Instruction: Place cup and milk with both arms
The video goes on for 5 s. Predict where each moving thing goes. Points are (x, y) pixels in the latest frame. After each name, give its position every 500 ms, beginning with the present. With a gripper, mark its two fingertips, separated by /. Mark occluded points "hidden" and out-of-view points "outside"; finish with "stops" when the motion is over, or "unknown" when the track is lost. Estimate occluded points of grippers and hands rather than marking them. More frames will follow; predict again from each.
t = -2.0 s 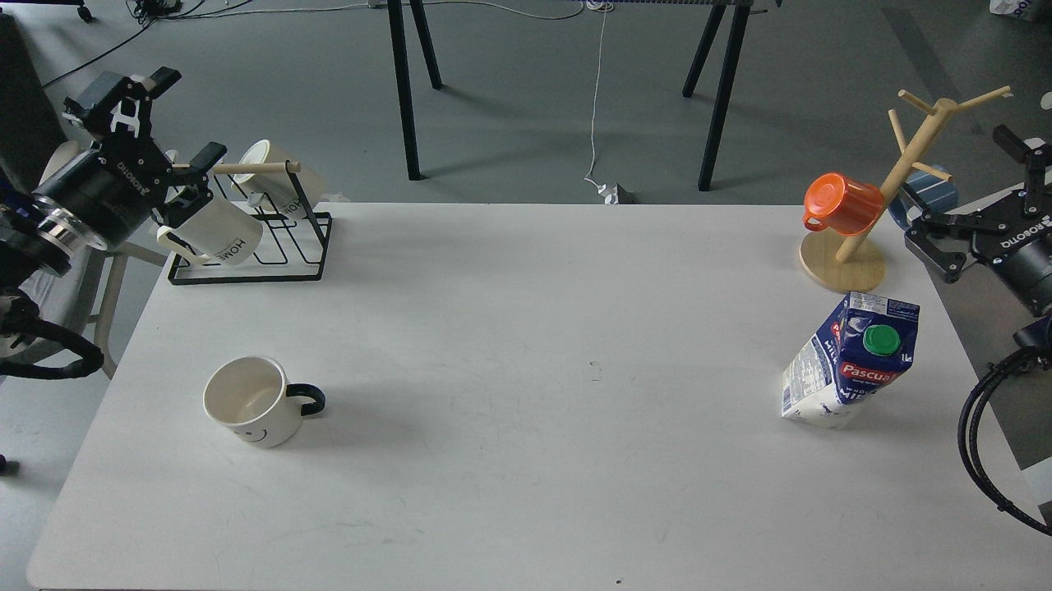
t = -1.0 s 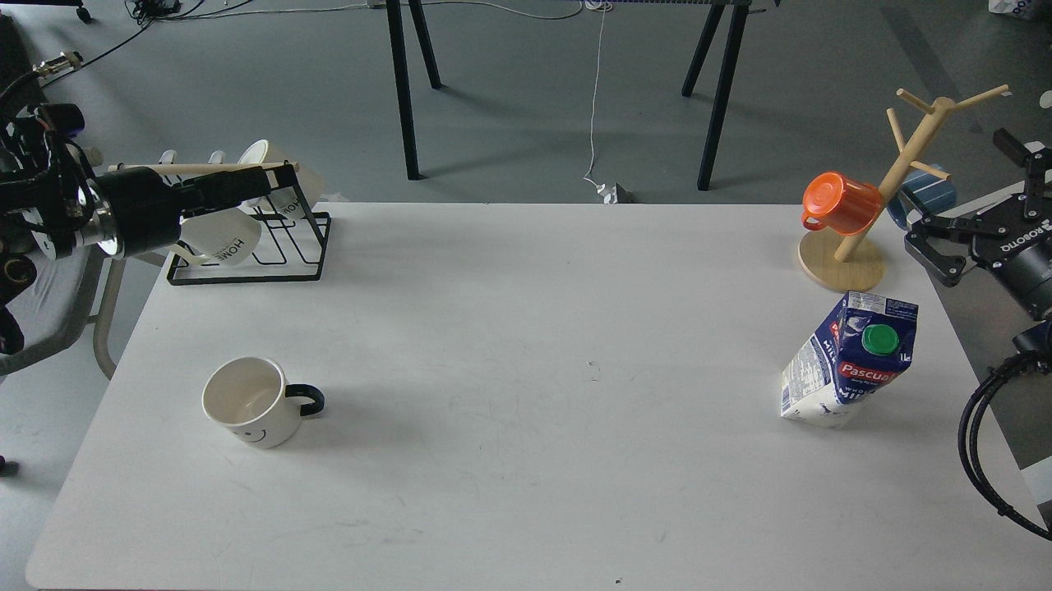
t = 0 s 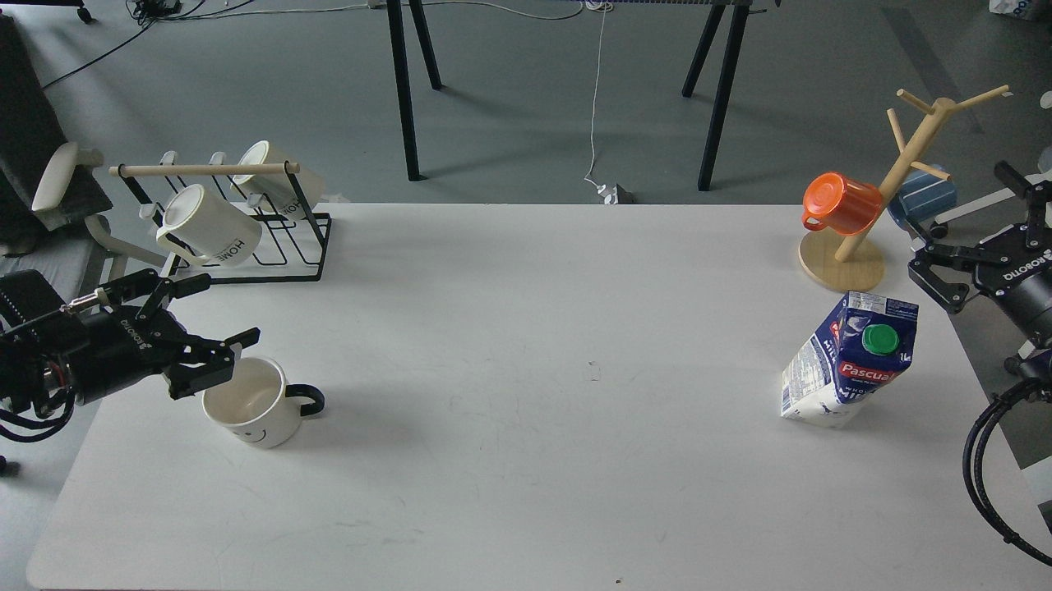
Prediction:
white smiley mug with black handle: (258, 402) (258, 402) (258, 402) (258, 402) (260, 401) (281, 397) (336, 360) (457, 373) (520, 391) (523, 397) (523, 400)
robot's left gripper: (252, 330)/(204, 283) (257, 356)/(209, 317) (263, 373)/(220, 331) (262, 376)/(226, 340) (251, 361)/(249, 359) (258, 357)/(258, 357) (316, 320)/(316, 320) (444, 329)/(444, 329) (507, 351)/(507, 351) (512, 358)/(511, 355) (514, 367)/(507, 355)
robot's right gripper: (992, 170)/(908, 219) (1000, 176)/(915, 224) (1006, 190)/(920, 237) (1014, 194)/(927, 240) (1014, 197)/(927, 243) (1023, 196)/(934, 242) (1042, 196)/(951, 243) outside/(975, 274) outside/(984, 273) stops

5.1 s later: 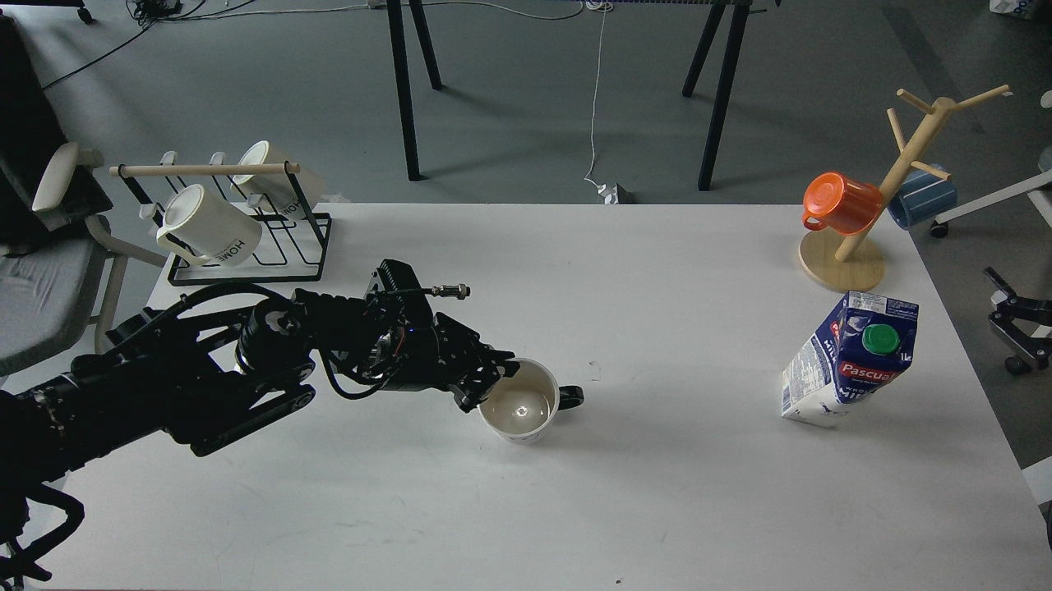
robot's left gripper: (516, 373)/(504, 352) (512, 366)/(491, 335) (427, 166)/(405, 180) (93, 68)/(145, 128) (127, 148)/(173, 202) (154, 158)/(199, 211) (158, 163)/(202, 216) (165, 168)/(208, 221) (171, 172)/(215, 225) stops
robot's right gripper: outside/(990, 271) outside/(989, 272) outside/(998, 258) outside/(1026, 218) outside/(1018, 391) (953, 440)/(881, 448) (891, 407)/(822, 415) (879, 403)/(810, 408) (900, 400)/(830, 402) (894, 376)/(824, 378) (856, 373)/(821, 374)

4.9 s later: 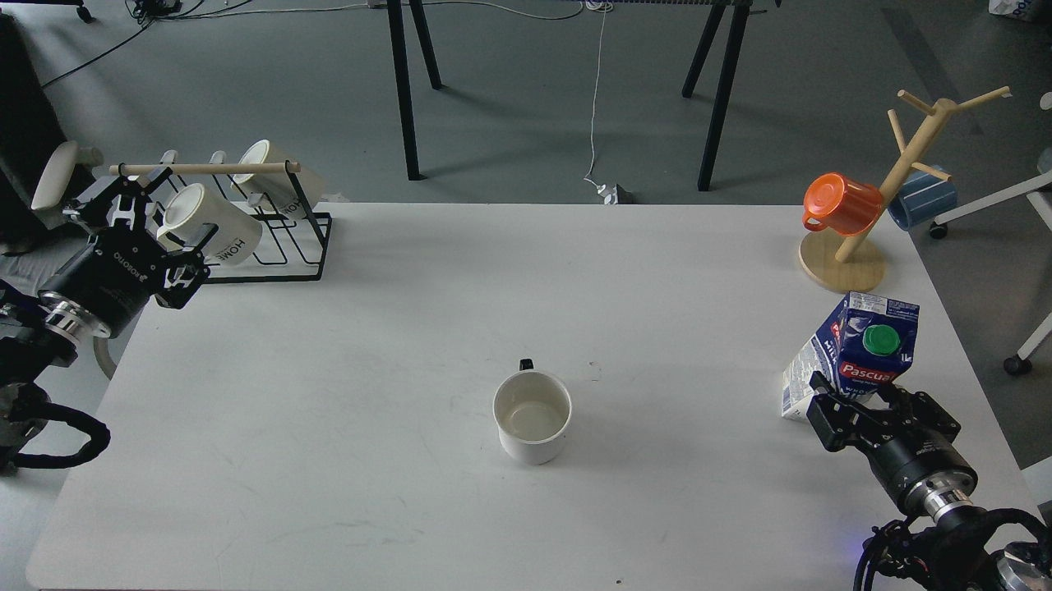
blue and white milk carton with green cap: (847, 361) (769, 364) (691, 366) (630, 369) (629, 380) (627, 387) stops
robot's left gripper: (173, 178)/(216, 230) (174, 178)/(216, 231) (186, 184)/(227, 236) (194, 187)/(234, 238) stops
robot's right gripper: (861, 373)/(822, 374) (839, 368)/(811, 370) (758, 363)/(731, 369) (647, 374)/(620, 382) (646, 384)/(617, 394) (656, 390)/(607, 407) (669, 391)/(604, 413) (677, 402)/(612, 425) (669, 423)/(604, 450) (738, 476)/(670, 512) (978, 325)/(885, 359)

